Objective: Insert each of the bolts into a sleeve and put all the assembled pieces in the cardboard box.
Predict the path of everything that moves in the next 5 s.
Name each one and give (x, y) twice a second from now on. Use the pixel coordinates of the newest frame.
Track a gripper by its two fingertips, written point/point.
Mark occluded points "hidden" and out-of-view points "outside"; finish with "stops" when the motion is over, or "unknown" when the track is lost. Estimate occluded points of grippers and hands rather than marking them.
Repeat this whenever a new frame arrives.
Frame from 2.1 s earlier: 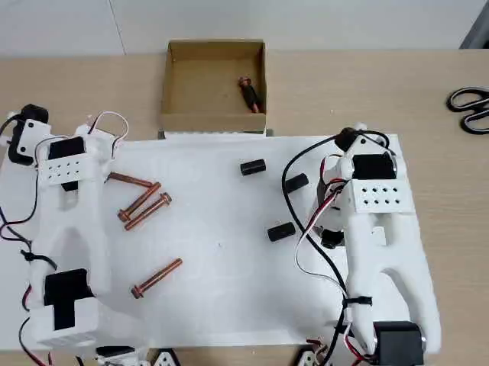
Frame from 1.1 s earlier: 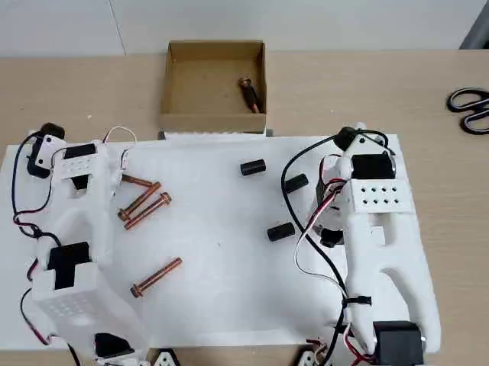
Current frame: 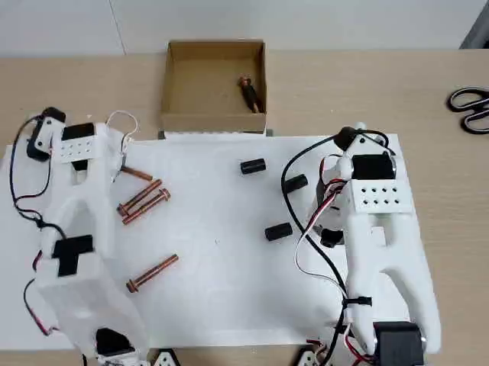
copper bolt: (128, 171) (121, 149) (99, 126) (132, 175) (147, 186) (154, 176) (178, 178) (208, 193) (213, 202) (214, 203) (217, 209)
left gripper: (115, 162)/(112, 171) (112, 136)/(107, 144) (92, 124)/(108, 119) (125, 174)/(140, 170) (141, 181)/(156, 177) (143, 167)/(159, 161) (160, 169)/(176, 162) (192, 182)/(207, 176) (197, 189)/(213, 184) (198, 191)/(214, 186) (202, 196)/(218, 192)
right gripper: (323, 211)/(338, 216) (316, 206)/(332, 210) (309, 206)/(325, 208) (309, 219)/(325, 220) (291, 222)/(308, 218) (261, 221)/(277, 213) (237, 231)/(253, 221) (229, 235)/(245, 223) stops

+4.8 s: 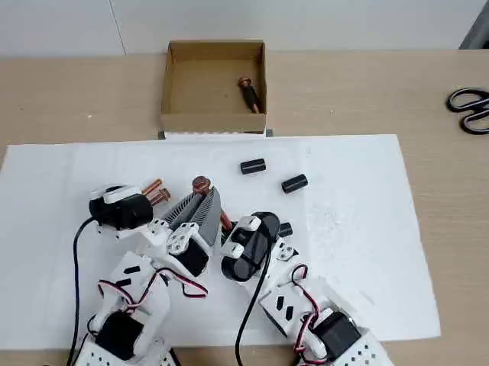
copper bolt: (215, 205) (221, 215) (228, 226) (233, 233) (239, 232) (238, 232) (240, 233) (244, 231) (268, 212) (270, 155) (271, 98)
black sleeve: (237, 233) hidden hidden hidden hidden hidden (238, 230) (242, 229) (266, 210) (268, 154) (269, 99)
left gripper: (199, 192)/(215, 188) (206, 203)/(222, 200) (214, 213)/(229, 212) (220, 220)/(235, 220) (225, 220)/(240, 222) (224, 222)/(238, 224) (212, 217)/(238, 232) (202, 202)/(230, 210) (130, 206)/(142, 206) (129, 209)/(140, 210) (127, 213)/(139, 214)
right gripper: (227, 236)/(243, 225) (228, 236)/(244, 224) (228, 235)/(244, 224) (228, 235)/(244, 223) (232, 233)/(248, 222) (230, 234)/(246, 223) (231, 234)/(247, 223) (234, 233)/(250, 222) (258, 214)/(275, 205) (260, 158)/(276, 151) (262, 103)/(278, 97)

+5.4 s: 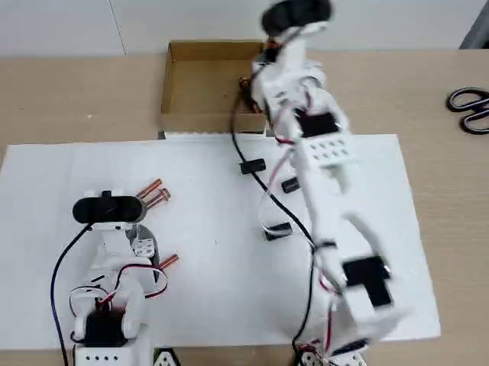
copper bolt: (272, 52) (222, 65) (223, 71) hidden (239, 93) stops
black sleeve: (270, 55) (222, 66) (222, 71) hidden (239, 87) stops
right gripper: (264, 58)/(279, 53) (216, 68)/(231, 63) (220, 74)/(235, 69) (229, 77)/(243, 73) (233, 87)/(249, 86) (234, 92)/(257, 96) (258, 122)/(281, 128) (282, 148)/(304, 156) (286, 157)/(306, 169) (284, 163)/(302, 178) (283, 167)/(299, 186)

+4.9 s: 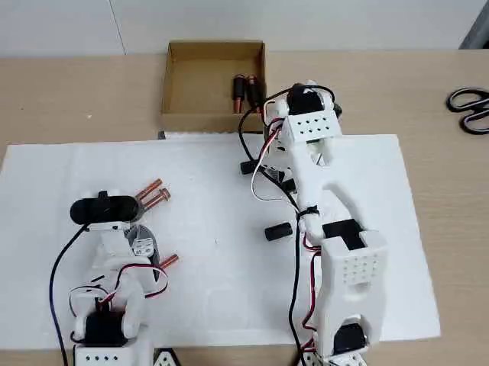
left gripper: (125, 216)/(136, 217) (125, 216)/(136, 217) (125, 216)/(136, 217) (125, 216)/(136, 217) (125, 216)/(136, 217) (125, 216)/(136, 217) (125, 216)/(136, 217) (123, 211)/(133, 212) (116, 194)/(124, 194) (118, 179)/(128, 180) (128, 175)/(143, 180)
right gripper: (283, 167)/(299, 186) (283, 167)/(299, 186) (285, 169)/(299, 187) (288, 171)/(300, 189) (291, 174)/(300, 190) (292, 176)/(299, 190) (296, 164)/(303, 178) (303, 154)/(310, 168) (319, 176)/(328, 189) (332, 199)/(344, 209) (341, 214)/(355, 220)

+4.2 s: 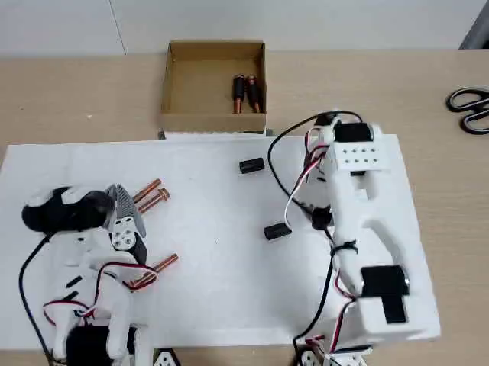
copper bolt: (147, 207) (147, 207) (147, 207) (147, 207) (147, 207) (147, 207) (147, 207) hidden hidden (139, 175) (137, 188)
left gripper: (112, 185)/(119, 185) (122, 175)/(134, 177) (132, 182)/(147, 191) (140, 192)/(155, 208) (145, 192)/(158, 209) (149, 194)/(159, 208) (151, 194)/(160, 206) (147, 187)/(155, 197) (144, 180)/(151, 188) (136, 173)/(148, 178) (130, 184)/(146, 184)
right gripper: (329, 189)/(338, 202) (335, 205)/(348, 213) (348, 219)/(363, 225) (360, 228)/(376, 234) (360, 230)/(377, 236) (360, 230)/(376, 236) (359, 230)/(376, 235) (358, 228)/(374, 233) (356, 226)/(372, 231) (329, 232)/(347, 232) (310, 234)/(328, 230)

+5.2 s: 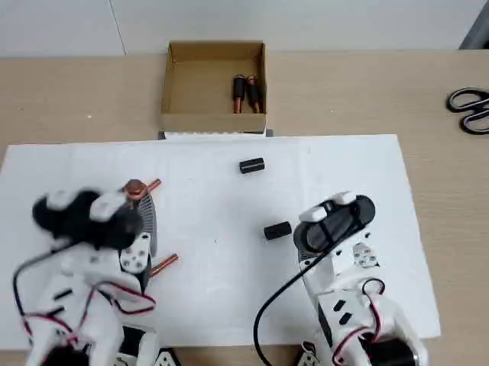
copper bolt: (135, 197) (152, 193) (184, 195) (203, 201) (208, 202) (216, 207) (223, 220) (227, 226) (229, 229) (231, 229) (233, 230)
black sleeve: hidden hidden (244, 220) (241, 222) (237, 226) (237, 228) (236, 229) (234, 228) stops
left gripper: (128, 192)/(145, 191) (137, 184)/(155, 179) (167, 184)/(184, 178) (186, 188)/(204, 183) (192, 188)/(210, 184) (200, 192)/(218, 188) (208, 206)/(225, 204) (211, 212)/(228, 213) (213, 215)/(229, 218) (210, 211)/(233, 217) (206, 206)/(238, 215)
right gripper: (306, 234)/(324, 228) (276, 226)/(292, 217) (245, 224)/(261, 213) (232, 227)/(249, 215) (227, 230)/(244, 217) stops

